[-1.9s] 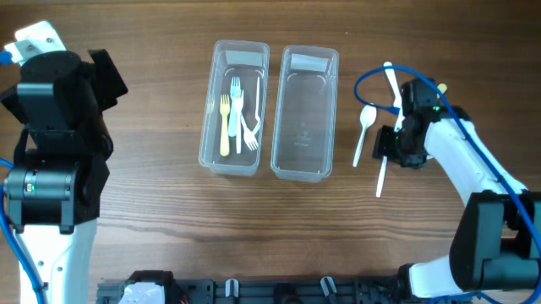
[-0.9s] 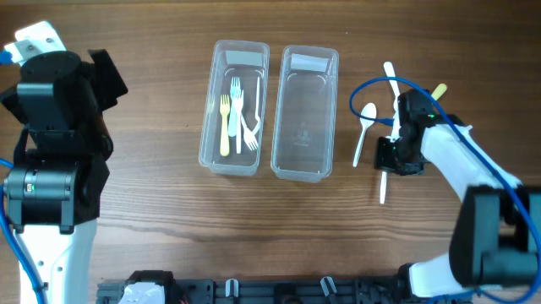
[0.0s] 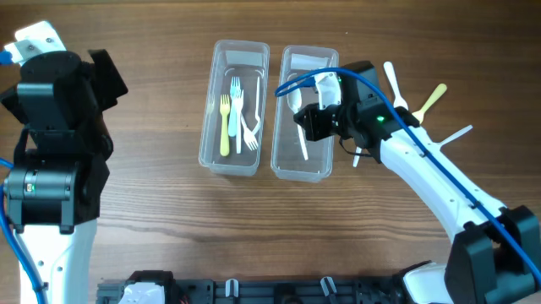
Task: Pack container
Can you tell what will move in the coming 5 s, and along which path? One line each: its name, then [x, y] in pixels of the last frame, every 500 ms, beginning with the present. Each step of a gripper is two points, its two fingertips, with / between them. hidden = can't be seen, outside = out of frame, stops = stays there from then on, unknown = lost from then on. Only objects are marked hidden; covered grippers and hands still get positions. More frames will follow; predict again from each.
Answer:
white plastic spoon: [298, 118] [297, 142] stops
white plastic spoon: [364, 133] [364, 133] [364, 133] [364, 133] [364, 133] [364, 133] [365, 131] [377, 118] [363, 112] [318, 138] [318, 138]
right gripper: [297, 119]/[303, 121] [318, 98]/[331, 106] [369, 119]/[382, 130] [357, 118]/[377, 132] [348, 120]/[372, 130] [353, 124]/[371, 130] [360, 125]/[371, 129] [371, 121]/[378, 124] [355, 118]/[361, 121] [306, 119]/[324, 121] [409, 120]/[422, 139]

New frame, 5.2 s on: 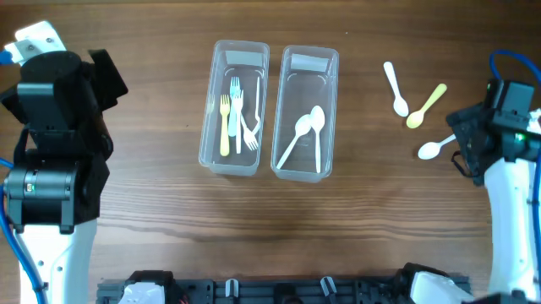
white plastic spoon: [444, 143] [444, 143] [451, 138] [459, 134] [467, 130] [356, 112] [314, 128] [312, 137] stops
right gripper: [450, 121]/[461, 147] [442, 121]/[455, 147] [449, 123]/[458, 143] [455, 125]/[462, 138] [462, 127]/[465, 134] [350, 116]/[357, 119] [319, 116]/[326, 120] [369, 102]/[379, 118] [427, 96]/[440, 118] [420, 101]/[431, 115] [422, 110]/[429, 116]

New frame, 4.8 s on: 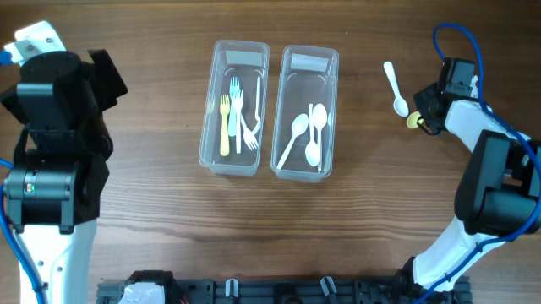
white plastic spoon: [312, 137] [312, 137] [312, 137] [291, 146] [306, 143] [306, 143] [306, 143] [306, 143] [306, 143] [306, 143] [313, 141]
yellow plastic spoon: [426, 106] [429, 117] [347, 100] [296, 135] stops
white wide-handled plastic spoon: [396, 89] [396, 89] hidden [396, 89] [396, 89] [396, 89] [396, 89] [404, 74] [419, 49] [328, 99] [298, 118]
right gripper: [421, 106]/[429, 113] [423, 116]/[429, 121] [344, 106]/[350, 109] [309, 119]/[325, 124] [349, 125]/[366, 133] [379, 98]/[397, 99] [391, 96]/[407, 94] [400, 89]/[411, 87] [416, 73]/[423, 73] [327, 108]/[334, 105] [355, 103]/[373, 106]

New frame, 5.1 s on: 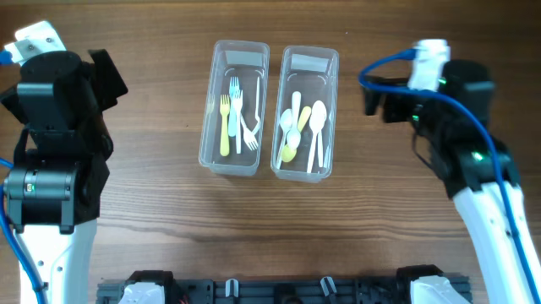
left gripper: [3, 96]/[93, 51] [3, 96]/[93, 51] [3, 96]/[93, 51] [3, 96]/[93, 51] [3, 96]/[93, 51] [3, 96]/[93, 51] [3, 96]/[93, 51] [3, 96]/[93, 51] [3, 96]/[93, 51] [0, 110]/[68, 71] [38, 172]/[92, 141]
right gripper: [366, 100]/[387, 105] [395, 96]/[412, 101] [388, 99]/[405, 101] [391, 113]/[413, 115] [437, 173]/[484, 177] [451, 194]/[524, 201] [389, 153]/[437, 155] stops

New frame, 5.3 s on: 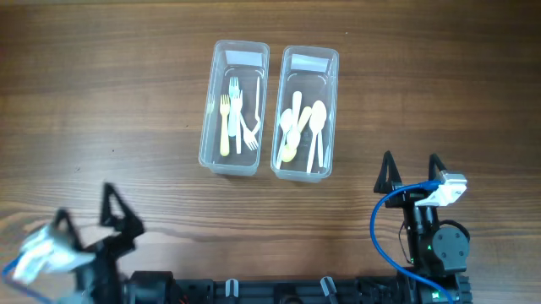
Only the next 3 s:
left gripper: [61, 209]/[107, 183] [117, 183]/[162, 171] [131, 175]/[177, 168] [134, 170]/[181, 167] [136, 166]/[186, 166] stops

